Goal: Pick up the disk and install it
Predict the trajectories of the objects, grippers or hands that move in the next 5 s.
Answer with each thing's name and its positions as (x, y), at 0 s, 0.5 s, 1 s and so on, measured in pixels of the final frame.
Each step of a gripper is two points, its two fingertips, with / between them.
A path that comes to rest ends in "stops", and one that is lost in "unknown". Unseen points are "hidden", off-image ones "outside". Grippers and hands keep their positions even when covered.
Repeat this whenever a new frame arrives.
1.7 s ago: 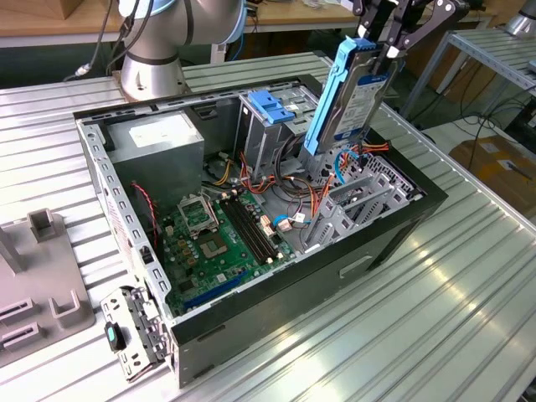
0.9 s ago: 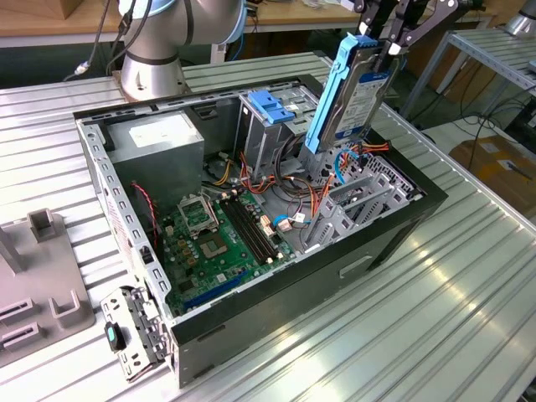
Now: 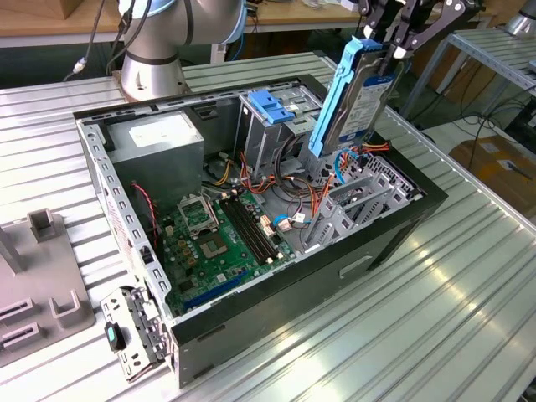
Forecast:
hard disk in blue caddy: (360, 96) (365, 101) (371, 106) (373, 109) (375, 110) (377, 112) (379, 114) (381, 117) (383, 120) (384, 126) (381, 134)
gripper: (369, 61)/(384, 73) (376, 67)/(392, 78) (381, 71)/(397, 82) (387, 75)/(403, 87) (390, 77)/(406, 89) (391, 78)/(408, 90) (391, 78)/(408, 91) (391, 79)/(408, 91) (395, 81)/(412, 94) (395, 90)/(412, 102) (393, 99)/(409, 112)

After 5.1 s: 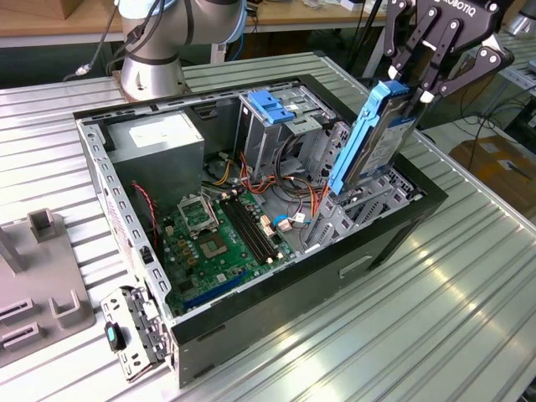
hard disk in blue caddy: (381, 136) (382, 137) (383, 138) (383, 139) (383, 140) (382, 140) (382, 141) (382, 142) (382, 144) stops
gripper: (393, 101)/(409, 113) (391, 105)/(407, 118) (394, 105)/(410, 117) (396, 104)/(412, 116) (396, 104)/(412, 117) (395, 106)/(411, 118) (395, 106)/(411, 119) (395, 107)/(410, 119) (396, 108)/(411, 121) (394, 112)/(409, 124) (393, 113)/(409, 125)

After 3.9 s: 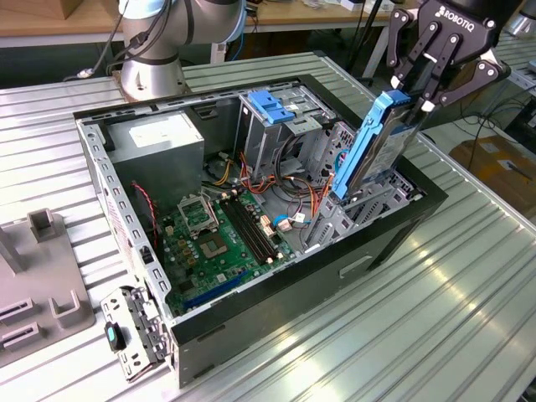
hard disk in blue caddy: (382, 143) (381, 145) (380, 146) (379, 148) (379, 149) (379, 149) (377, 151) (376, 154) (375, 155) (373, 158) (371, 162)
gripper: (396, 108)/(411, 120) (394, 112)/(409, 124) (394, 113)/(409, 125) (393, 114)/(409, 126) (392, 116)/(407, 128) (392, 116)/(407, 128) (392, 117)/(407, 129) (389, 121)/(404, 133) (389, 122)/(404, 134) (387, 125)/(401, 137) (385, 128)/(399, 141)

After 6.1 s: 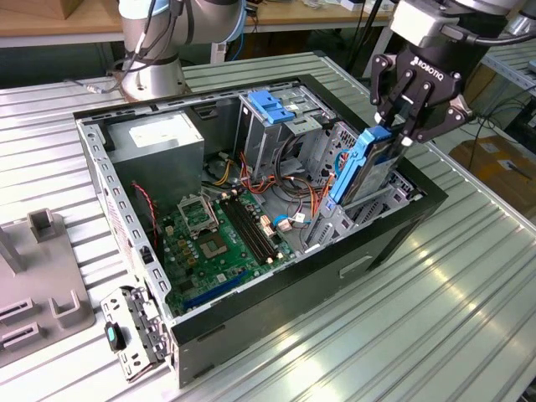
hard disk in blue caddy: (367, 171) (363, 176) (361, 180) (359, 183) (356, 188) (353, 192) (351, 195) (350, 197) (341, 213) stops
gripper: (379, 139)/(392, 151) (375, 145)/(389, 157) (372, 150)/(385, 162) (370, 154)/(383, 166) (368, 158)/(380, 170) (365, 164)/(377, 175) (362, 169)/(374, 180) (361, 169)/(373, 181) (359, 167)/(376, 183) (358, 166)/(377, 184) (354, 171)/(372, 189)

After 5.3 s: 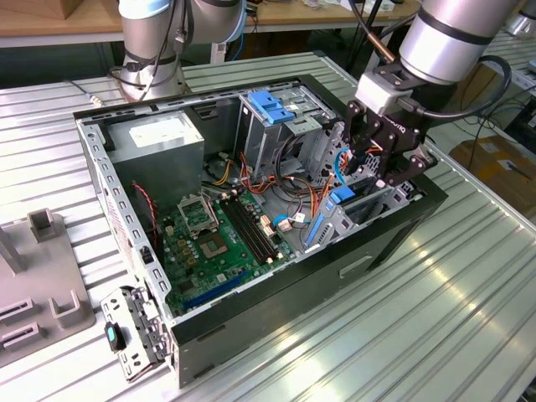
gripper: (353, 171)/(372, 189) (353, 172)/(371, 190) (353, 172)/(371, 190) (355, 169)/(373, 187) (358, 163)/(377, 181) (358, 162)/(377, 180) (357, 161)/(376, 179) (354, 158)/(372, 175) (350, 153)/(368, 171) stops

